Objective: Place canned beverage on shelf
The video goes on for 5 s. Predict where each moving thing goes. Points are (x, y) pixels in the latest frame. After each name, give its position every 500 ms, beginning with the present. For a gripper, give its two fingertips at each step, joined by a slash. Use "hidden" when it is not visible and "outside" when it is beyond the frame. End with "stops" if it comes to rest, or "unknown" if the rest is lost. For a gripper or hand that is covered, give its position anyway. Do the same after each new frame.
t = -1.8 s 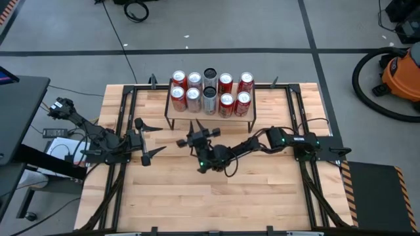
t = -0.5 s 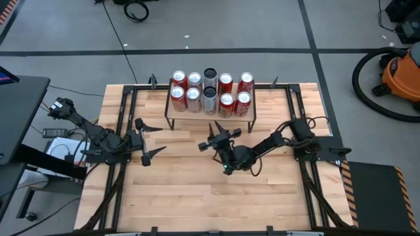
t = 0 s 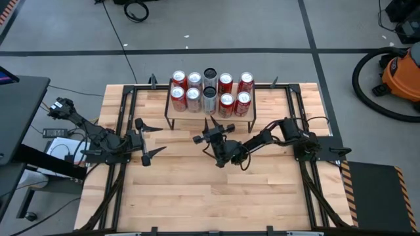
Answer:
robot's left gripper: (163, 129)/(166, 147) (163, 129)/(166, 147) (163, 129)/(166, 147) (163, 129)/(166, 147) (163, 129)/(166, 147) (163, 131)/(166, 149) (160, 129)/(160, 148) (154, 126)/(153, 145) (151, 124)/(150, 141) stops
robot's right gripper: (205, 117)/(210, 116) (209, 112)/(214, 111) (209, 111)/(214, 110) (203, 110)/(208, 108) (206, 109)/(210, 108) (203, 124)/(208, 121) (199, 118)/(201, 116) (199, 128)/(199, 127) (221, 123)/(221, 122) (219, 121)/(219, 121) (221, 117)/(221, 117)

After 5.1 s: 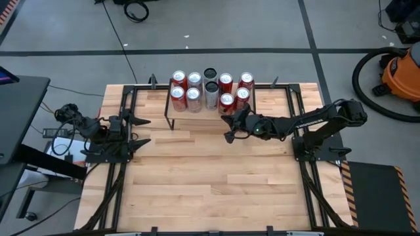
robot's left gripper: (151, 122)/(151, 140) (151, 122)/(151, 140) (151, 122)/(151, 140) (151, 122)/(151, 140) (151, 122)/(151, 140) (152, 124)/(152, 142) (153, 128)/(151, 146) (157, 136)/(153, 152) (160, 143)/(154, 158) (160, 142)/(154, 158) (161, 145)/(157, 161)
robot's right gripper: (221, 117)/(221, 117) (223, 116)/(223, 116) (227, 113)/(227, 113) (227, 111)/(227, 111) (228, 108)/(228, 108) (227, 111)/(227, 111) (236, 119)/(236, 119) (253, 117)/(253, 117) (252, 117)/(252, 117) (264, 112)/(264, 112) (265, 116)/(265, 116)

